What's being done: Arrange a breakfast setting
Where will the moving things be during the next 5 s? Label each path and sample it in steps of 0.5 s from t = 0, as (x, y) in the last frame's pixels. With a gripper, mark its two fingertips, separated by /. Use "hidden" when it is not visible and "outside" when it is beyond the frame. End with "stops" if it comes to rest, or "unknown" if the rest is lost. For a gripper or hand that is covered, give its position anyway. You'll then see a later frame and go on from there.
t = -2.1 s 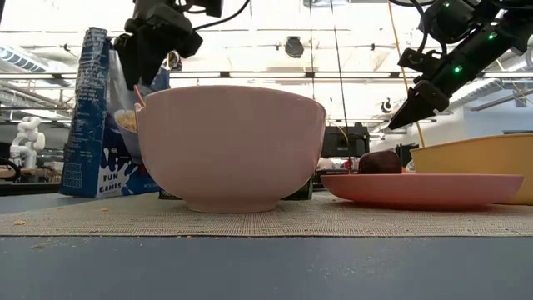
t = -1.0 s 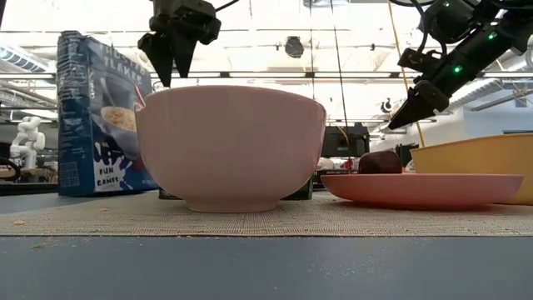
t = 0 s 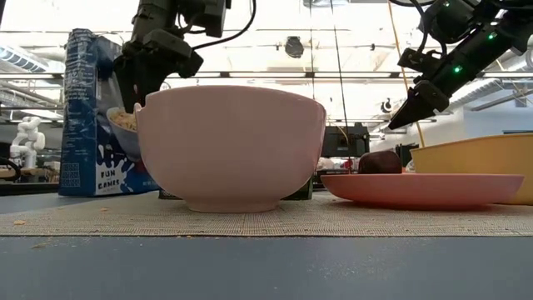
metal spoon with orange handle: (173, 137) (171, 137) (170, 136) (171, 131) (183, 108) (189, 77) (182, 57) (173, 52) (132, 50) (100, 113) (99, 132)
robot's left gripper: (129, 113)/(142, 110) (137, 112)/(145, 108) (138, 111)/(142, 110) (141, 108)/(142, 107) (151, 80)/(152, 79) (165, 41)/(167, 40) (149, 16)/(151, 14) outside (99, 2)/(102, 1) (70, 66)/(74, 66) (78, 102)/(82, 101)

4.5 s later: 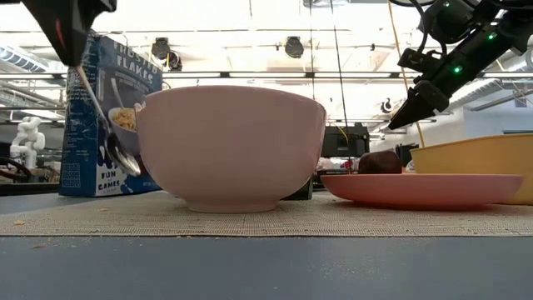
metal spoon with orange handle: (100, 113) (99, 132) (99, 151) (98, 169) (105, 174) (106, 174) (103, 190) (100, 194) (94, 198) (79, 198) (71, 198)
robot's left gripper: (70, 66)/(74, 66) (78, 102)/(82, 101) (81, 131)/(86, 130) (73, 167)/(78, 166) (80, 180)/(85, 178) (83, 179)/(88, 178) (78, 208)/(83, 207) (75, 209)/(81, 208) (56, 213)/(80, 208) outside/(28, 209) (1, 177)/(28, 175)

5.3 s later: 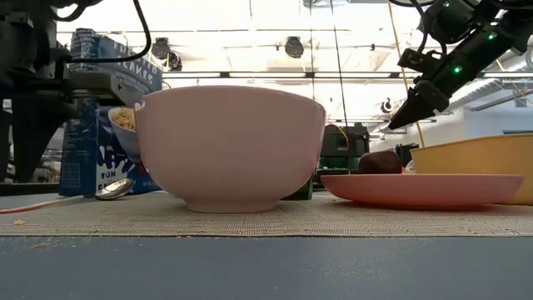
blue cereal box: (112, 118) (112, 118) (112, 118) (112, 118) (112, 118) (112, 118) (115, 118) (113, 118) (124, 118) (118, 118) (116, 118)
robot's left gripper: outside/(20, 181) (68, 73)/(80, 58) outside outside (115, 18)/(112, 12) (122, 33)/(119, 27) (123, 25)/(120, 19) outside outside (104, 8)/outside (110, 56)/(103, 49)
robot's right gripper: (389, 126)/(393, 121) (388, 124)/(392, 120) (382, 117)/(390, 122) (360, 73)/(365, 91) (356, 61)/(361, 80) (358, 49)/(362, 70) (370, 26)/(371, 49) (373, 21)/(374, 45) stops

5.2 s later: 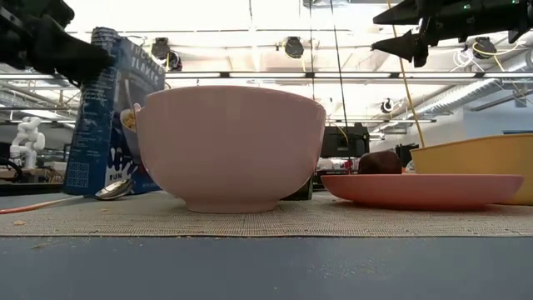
robot's left gripper: (116, 63)/(108, 57) (126, 78)/(118, 72) (125, 79)/(118, 73) (125, 79)/(118, 73) (125, 79)/(118, 73) (125, 79)/(118, 74) (125, 79)/(118, 74) (125, 79)/(118, 74) (125, 78)/(118, 73) (126, 74)/(119, 69) (126, 74)/(119, 68)
robot's right gripper: (373, 21)/(374, 45) (373, 20)/(374, 44) (374, 19)/(373, 43) (386, 32)/(384, 39) (403, 52)/(403, 53) (399, 73)/(399, 73) (400, 91)/(400, 91) (399, 99)/(399, 99) (404, 96)/(404, 96) (409, 89)/(409, 89) (412, 83)/(412, 83)

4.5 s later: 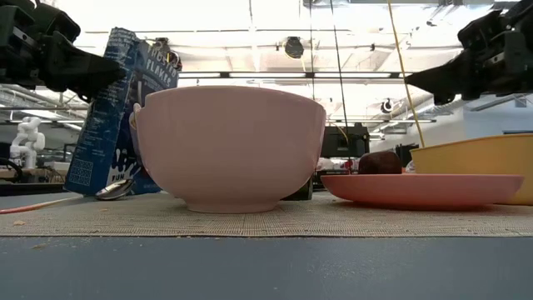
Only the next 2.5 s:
robot's right gripper: (409, 89)/(409, 89) (412, 83)/(412, 83) (411, 73)/(411, 73) stops

